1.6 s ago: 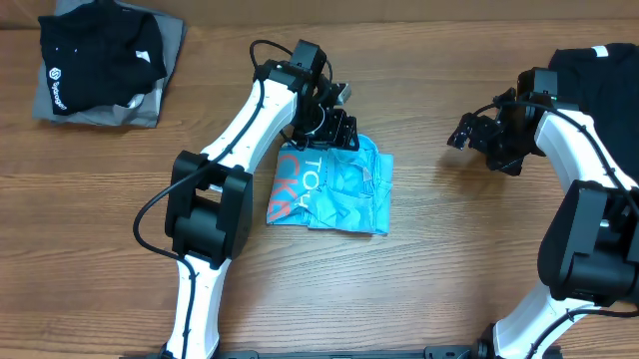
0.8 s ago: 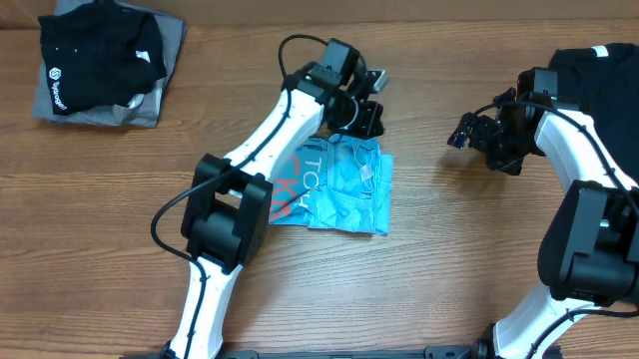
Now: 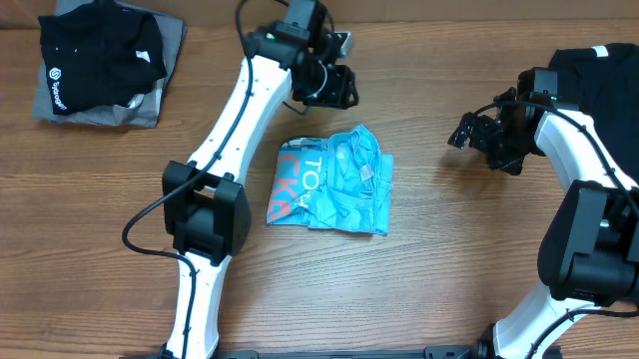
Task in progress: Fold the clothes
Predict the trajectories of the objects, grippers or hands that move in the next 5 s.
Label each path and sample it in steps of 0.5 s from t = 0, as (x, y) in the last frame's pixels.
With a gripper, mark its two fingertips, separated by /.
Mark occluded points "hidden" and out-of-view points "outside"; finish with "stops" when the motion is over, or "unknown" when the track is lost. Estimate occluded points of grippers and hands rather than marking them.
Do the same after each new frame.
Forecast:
light blue printed T-shirt: (330, 185) (330, 185) (330, 185) (330, 185) (333, 185) (334, 185) (334, 185) (334, 185) (334, 185) (344, 190) (357, 195)
robot's left gripper: (338, 101)/(357, 102) (348, 148)/(367, 149) (343, 145)/(363, 147) (365, 148)/(365, 148) (390, 135)/(391, 135) (407, 144)/(427, 147) (376, 121)/(412, 128) (345, 131)/(384, 139) (336, 171)/(374, 178) (370, 193)/(404, 206) (379, 182)/(408, 195)

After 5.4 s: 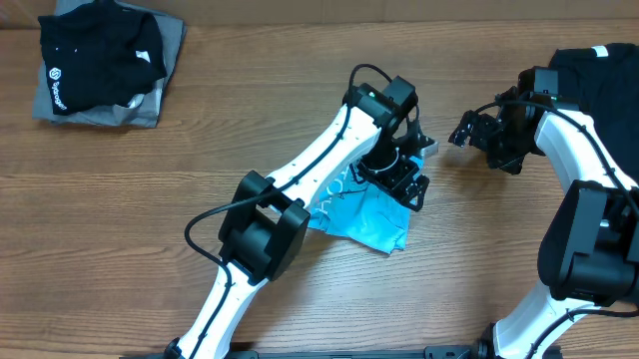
light blue printed T-shirt: (357, 195) (357, 195) (357, 195) (357, 195) (357, 195) (357, 195) (357, 195) (358, 195) (359, 195) (348, 184) (328, 166)
robot's left gripper: (389, 188)/(419, 207) (374, 165)/(408, 184) (325, 179)/(343, 182) (332, 217)/(332, 217) (338, 245)/(338, 245) (340, 199)/(340, 199) (303, 194)/(303, 194) (288, 186)/(288, 186) (268, 164)/(309, 164) (291, 184)/(329, 181) (320, 184)/(324, 184)

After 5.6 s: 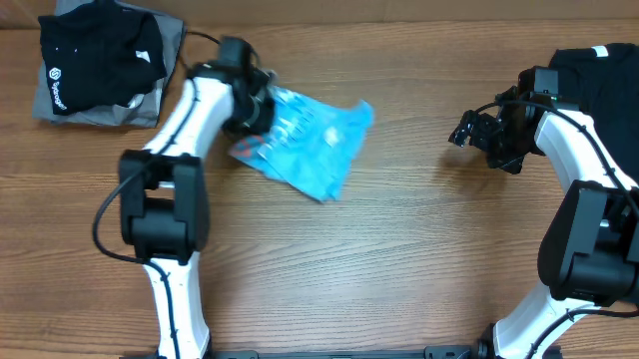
light blue printed T-shirt: (305, 144) (255, 106) (205, 68) (158, 46) (115, 46) (109, 42) (78, 49) (78, 49) (79, 50) (88, 52) (89, 52)
robot's left gripper: (265, 128)/(268, 128) (199, 85)/(202, 86) (151, 32)/(154, 32) (120, 23)/(123, 23) (53, 47)/(56, 46) (57, 47)/(60, 46) (3, 73)/(32, 58) (17, 53)/(50, 38) (56, 25)/(84, 15) (94, 40)/(120, 30) (105, 31)/(134, 21)
robot's right gripper: (450, 140)/(488, 159) (450, 141)/(488, 160) (450, 146)/(487, 166) (449, 149)/(487, 169) (450, 149)/(487, 170) (449, 154)/(487, 175) stops

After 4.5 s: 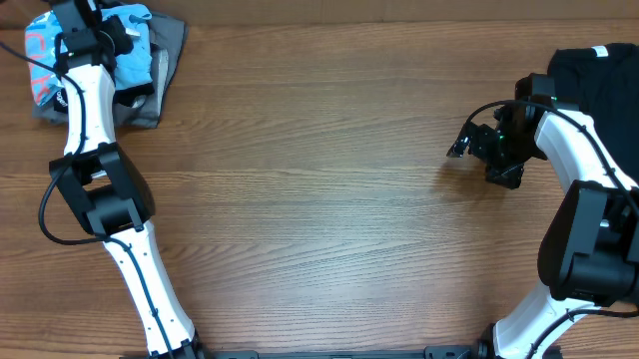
robot's left gripper: (94, 40)/(120, 30) (105, 31)/(134, 21) (114, 49)/(144, 39) (80, 6)/outside (92, 37)/(143, 24) (105, 51)/(155, 39) stops
robot's right gripper: (449, 155)/(486, 177) (449, 155)/(486, 177) (449, 153)/(486, 175) (450, 152)/(486, 175) (468, 134)/(509, 159) (492, 179)/(552, 201) (513, 193)/(574, 220) (508, 190)/(567, 217) (481, 188)/(527, 204) (467, 198)/(513, 203) (460, 201)/(508, 202)

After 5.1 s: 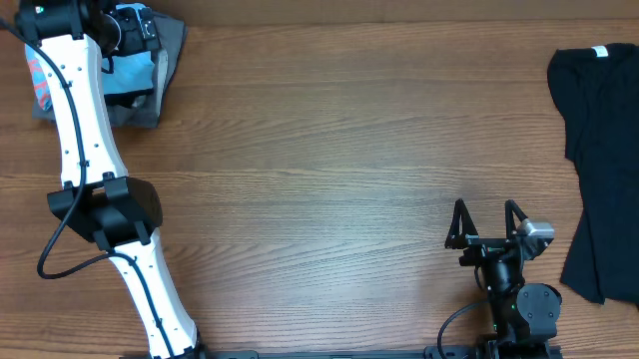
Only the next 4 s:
robot's left gripper: (106, 51)/(155, 38) (106, 51)/(155, 38) (106, 51)/(155, 38) (119, 62)/(173, 51) (158, 183)/(216, 180) (161, 183)/(219, 184) (161, 202)/(217, 203) (169, 212)/(222, 212) (169, 212)/(222, 212)

